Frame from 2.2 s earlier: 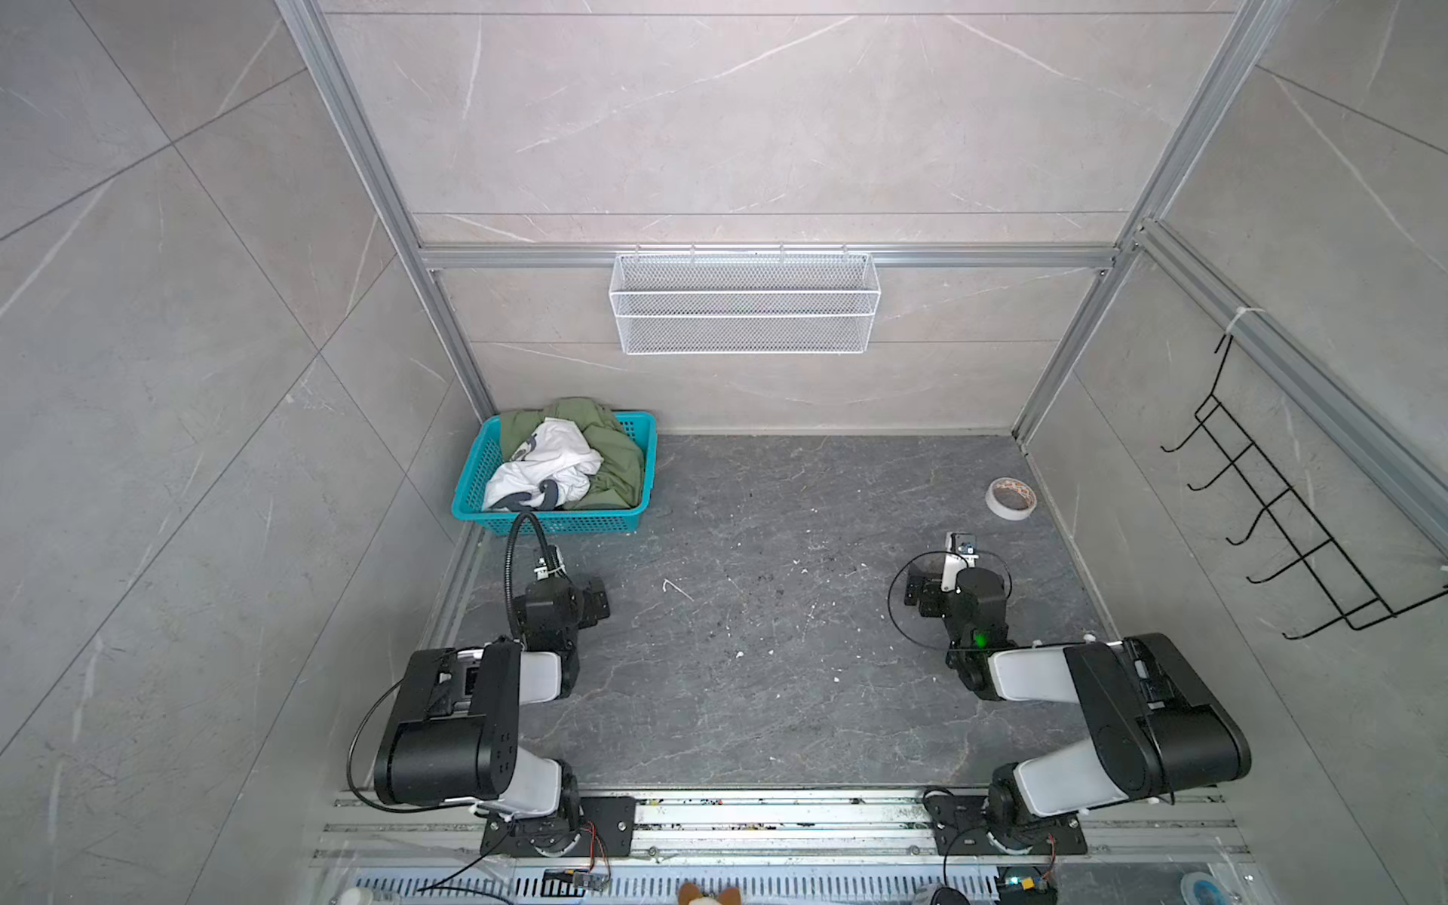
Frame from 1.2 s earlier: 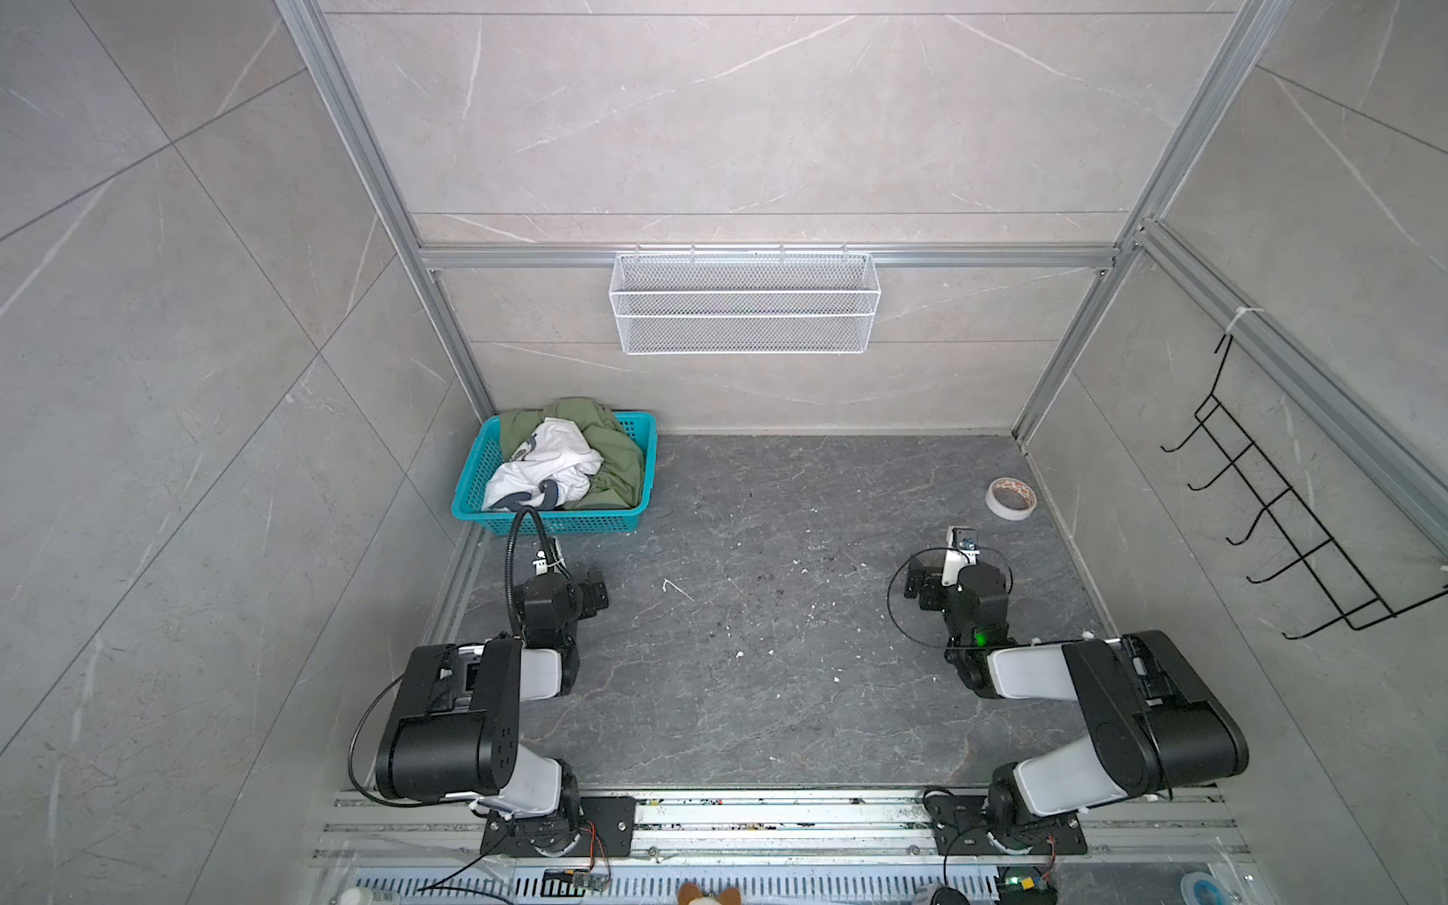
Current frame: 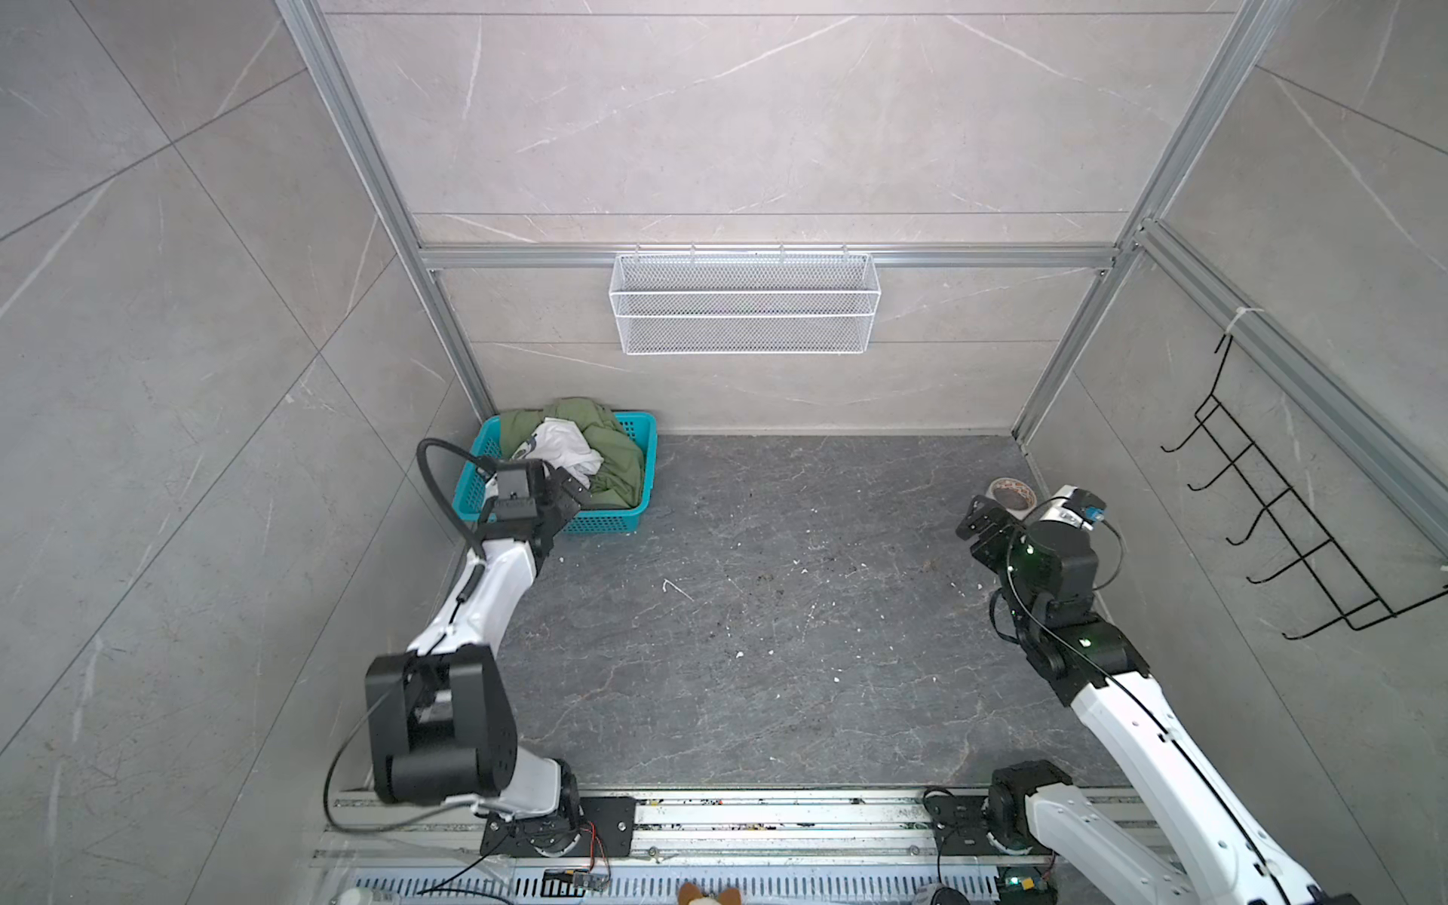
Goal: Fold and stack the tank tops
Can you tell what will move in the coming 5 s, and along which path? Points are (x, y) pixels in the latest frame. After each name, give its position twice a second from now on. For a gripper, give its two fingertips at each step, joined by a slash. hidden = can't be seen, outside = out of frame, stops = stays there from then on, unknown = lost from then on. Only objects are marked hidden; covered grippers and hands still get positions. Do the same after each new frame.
white tank top with dark trim: (543, 466) (543, 466) (543, 466) (571, 439) (714, 452) (810, 517) (772, 582) (779, 606) (776, 604) (777, 604) (797, 593)
robot's left gripper: (535, 522)/(574, 482) (531, 480)/(571, 446) (552, 470)/(569, 457) (565, 418)/(567, 417) (744, 331)/(747, 331) (781, 439)/(783, 440) (715, 555)/(717, 556) (693, 593)/(747, 591) (660, 586)/(715, 580) (666, 589)/(720, 584) (698, 602)/(750, 604)
robot's right gripper: (976, 499)/(1024, 535) (928, 528)/(974, 556) (911, 534)/(956, 559) (901, 539)/(945, 562) (896, 541)/(940, 563) (907, 534)/(954, 556) (851, 549)/(900, 557) (811, 555)/(857, 556) (754, 584)/(792, 571) (765, 548)/(771, 546) (804, 514)/(805, 514)

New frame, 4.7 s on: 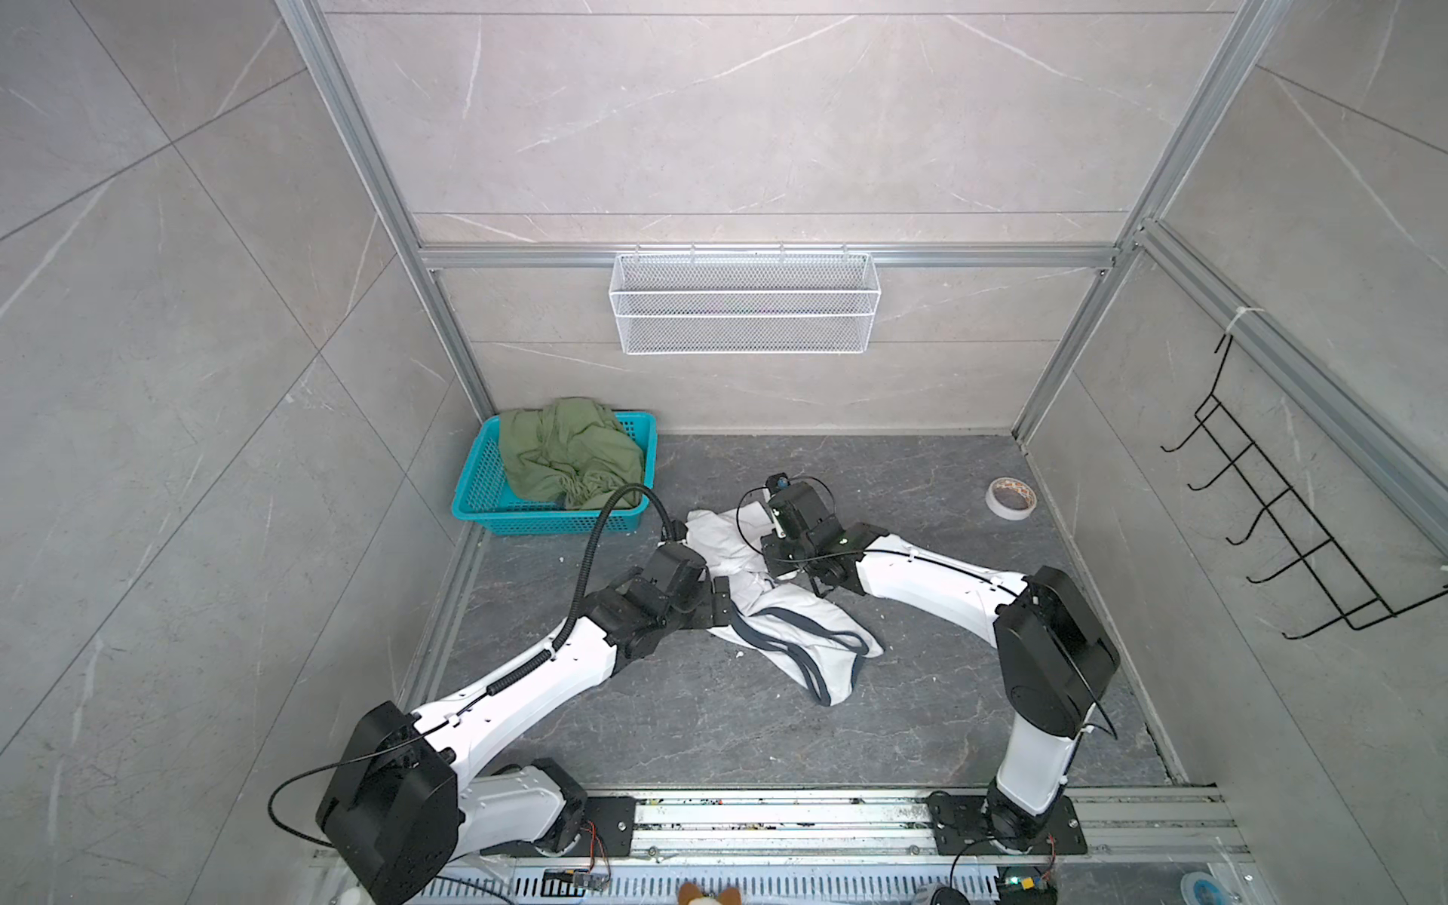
white tank top with dark trim: (778, 604) (810, 586) (833, 583) (848, 581) (860, 581) (835, 577) (834, 587) (833, 598) stops
robot's left gripper: (672, 594)/(726, 592) (733, 616)/(784, 624) (766, 642)/(804, 651) (775, 657)/(803, 665) (733, 604)/(733, 604) (634, 506)/(635, 506) (639, 565)/(656, 563) (698, 554)/(742, 559) (739, 597)/(770, 602) (745, 586)/(767, 589) (753, 586)/(757, 586)
robot's right gripper: (775, 541)/(775, 541) (859, 483)/(859, 484) (902, 485)/(903, 485) (924, 489)/(925, 489) (970, 484)/(971, 485) (1000, 489)/(1001, 490) (904, 551)/(942, 559) (912, 560)/(947, 575) (895, 570)/(927, 584) stops

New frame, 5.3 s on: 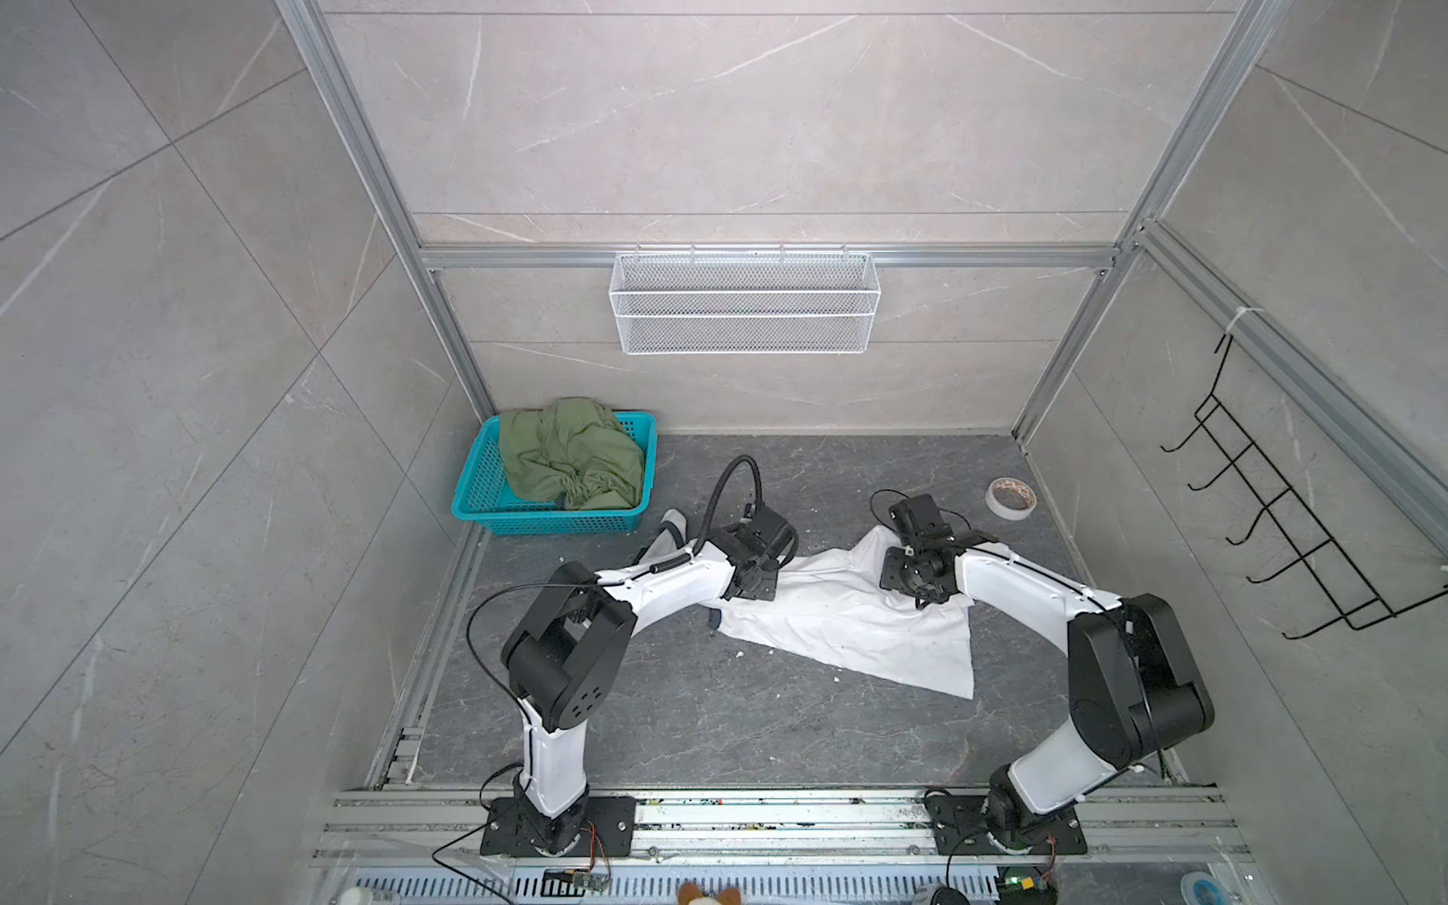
white tank top with dark trim: (833, 606) (833, 606) (833, 606) (833, 602) (822, 578) (796, 550) (790, 545) (809, 540) (828, 535) (837, 542) (831, 567)
robot's left gripper: (747, 576)/(748, 576) (738, 561)/(740, 561) (730, 556)/(732, 556) (717, 539)/(719, 539) (694, 493)/(695, 493) (618, 444)/(620, 444) (657, 440)/(658, 440) (729, 513)/(730, 513) (705, 477)/(707, 477) (643, 471)/(644, 472) (698, 441)/(699, 441)
robot's right gripper: (889, 577)/(920, 585) (895, 581)/(917, 585) (913, 584)/(921, 585) (941, 568)/(942, 568) (964, 518)/(965, 518) (1000, 464)/(1001, 464) (1063, 453)/(1064, 453) (944, 493)/(946, 493) (1006, 469)/(1007, 469) (1111, 456)/(1112, 456) (1025, 445)/(1026, 445)

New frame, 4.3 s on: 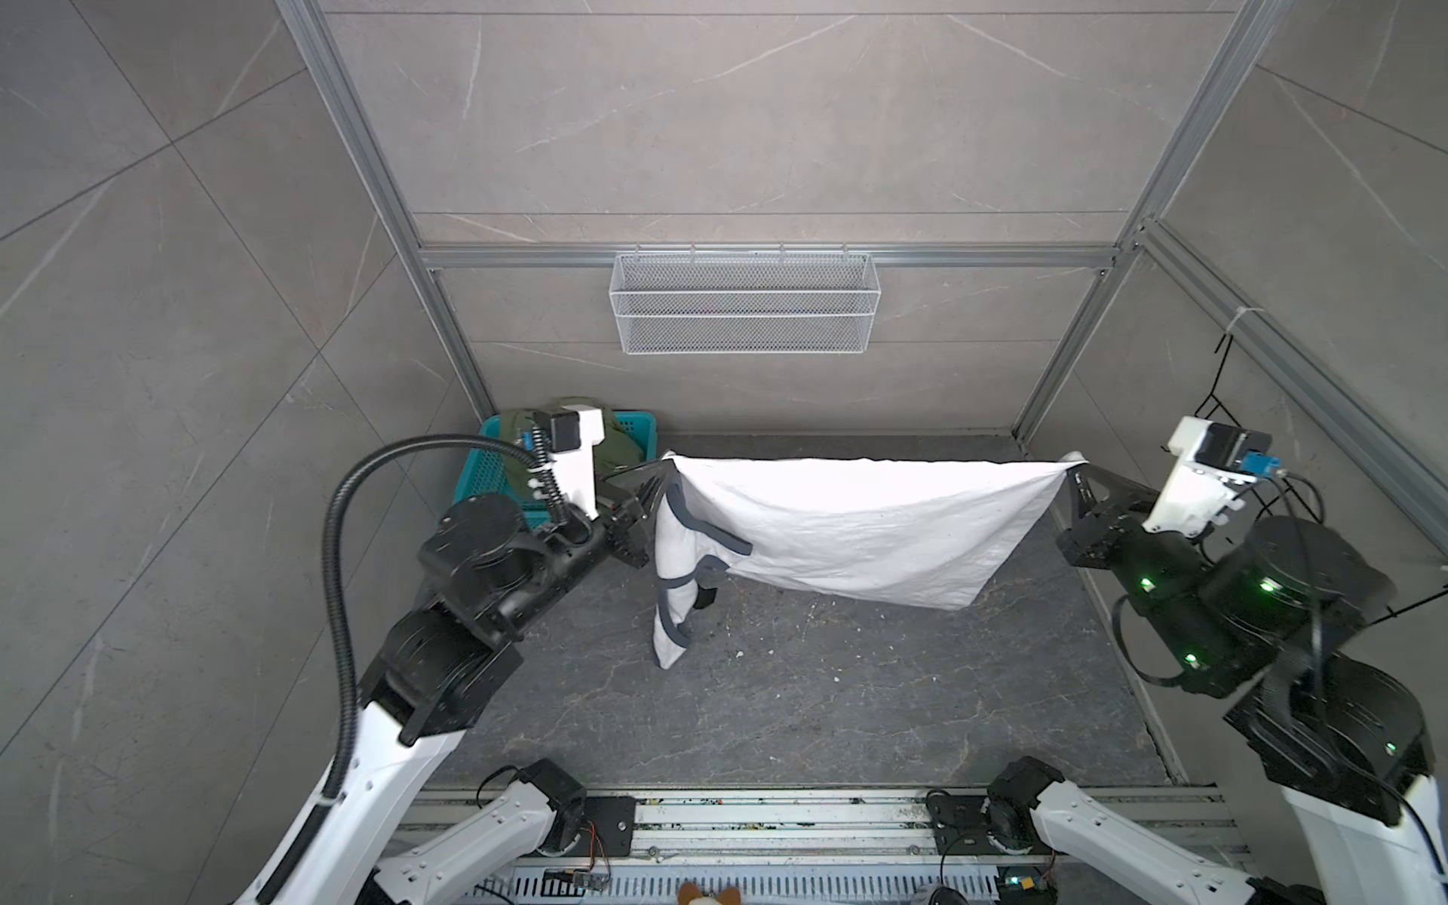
white tank top with dark trim: (839, 532) (834, 557) (828, 582) (823, 602) (822, 604) (821, 604) (829, 601) (853, 601) (873, 606) (873, 606) (853, 603)
robot's left gripper: (666, 464)/(668, 464) (659, 462)/(660, 463) (721, 484)/(722, 484) (717, 460)/(718, 460) (698, 477)/(734, 476) (748, 555)/(780, 556) (733, 562)/(766, 562) (760, 568)/(803, 583) (805, 578)/(837, 595) (805, 593)/(812, 597) (672, 513)/(674, 513)
robot's right gripper: (1066, 462)/(1067, 462) (1102, 451)/(1103, 451) (929, 475)/(930, 475) (929, 471)/(930, 471) (903, 482)/(944, 488) (886, 579)/(925, 590) (899, 595)/(928, 619) (954, 595)/(979, 626) (977, 603)/(1007, 634) (936, 610)/(969, 637) (942, 609)/(974, 635)

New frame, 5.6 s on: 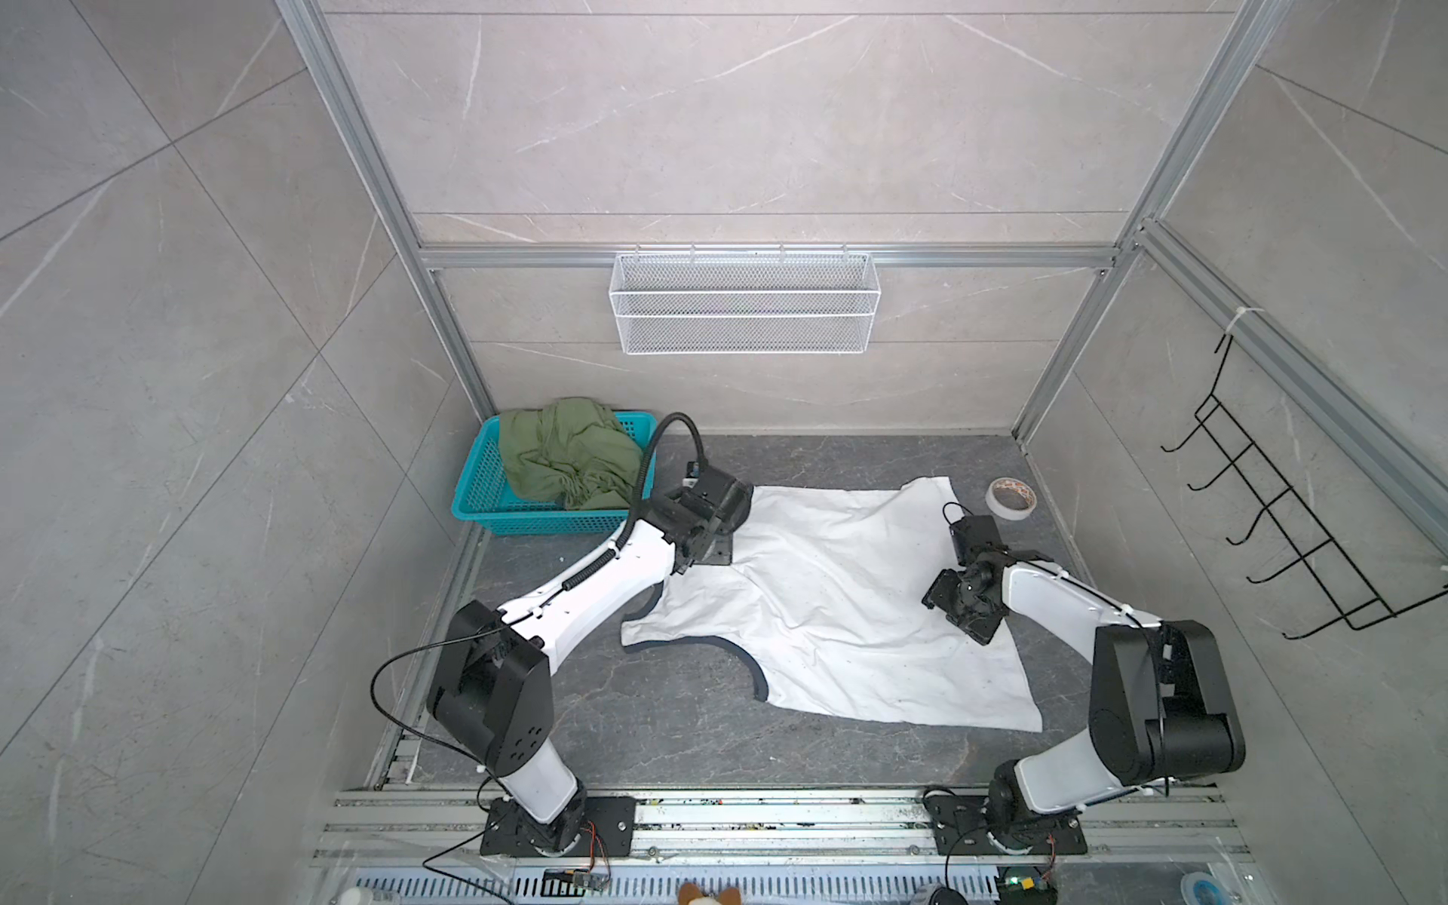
robot's left gripper: (675, 540)/(715, 540) (703, 613)/(743, 614) (662, 620)/(711, 614) (704, 544)/(748, 538) (708, 527)/(747, 520) (699, 508)/(737, 500) (722, 507)/(760, 503) (740, 514)/(777, 512) (748, 486)/(780, 486) (738, 500)/(778, 501) (716, 553)/(756, 550)
robot's right gripper: (933, 606)/(967, 629) (883, 627)/(920, 645) (884, 628)/(937, 650) (805, 659)/(861, 657) (781, 708)/(835, 694) (784, 723)/(839, 705) (794, 689)/(850, 680) (804, 702)/(860, 695) (812, 702)/(868, 698) (848, 648)/(905, 658) (887, 617)/(938, 642)

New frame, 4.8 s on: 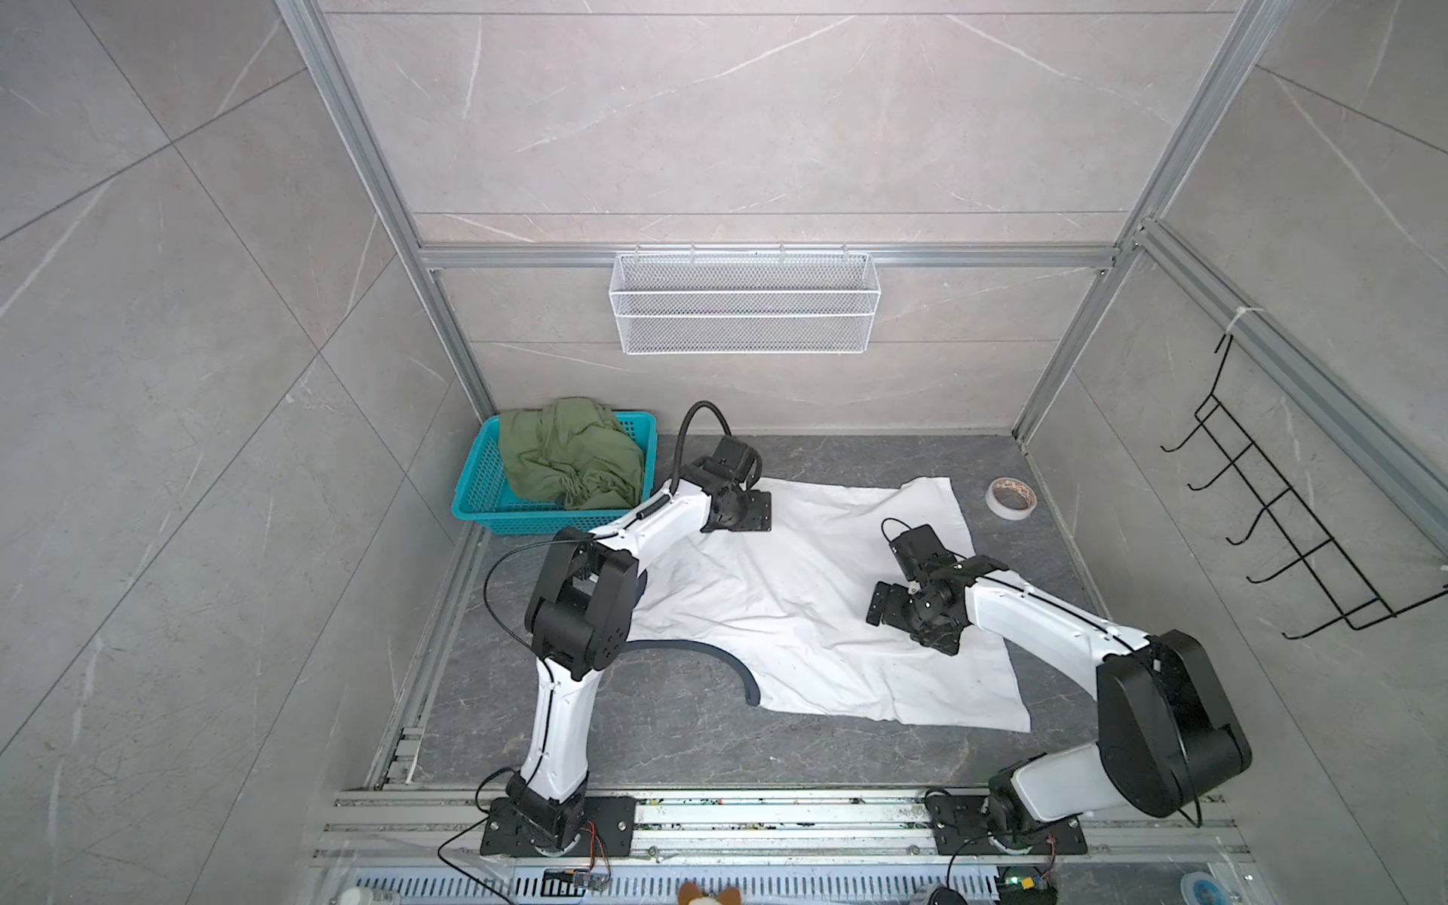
robot's left gripper: (727, 516)/(768, 514) (704, 563)/(746, 557) (678, 595)/(722, 585) (708, 519)/(751, 510) (710, 496)/(741, 492) (709, 500)/(735, 497) (718, 494)/(736, 492) stops
robot's right gripper: (873, 619)/(926, 639) (911, 627)/(960, 658) (935, 633)/(982, 672) (916, 554)/(960, 585) (900, 498)/(938, 525) (901, 475)/(932, 497) (903, 470)/(930, 487) (912, 485)/(921, 490) (932, 485)/(934, 485) (919, 458)/(942, 470) (909, 477)/(928, 486)

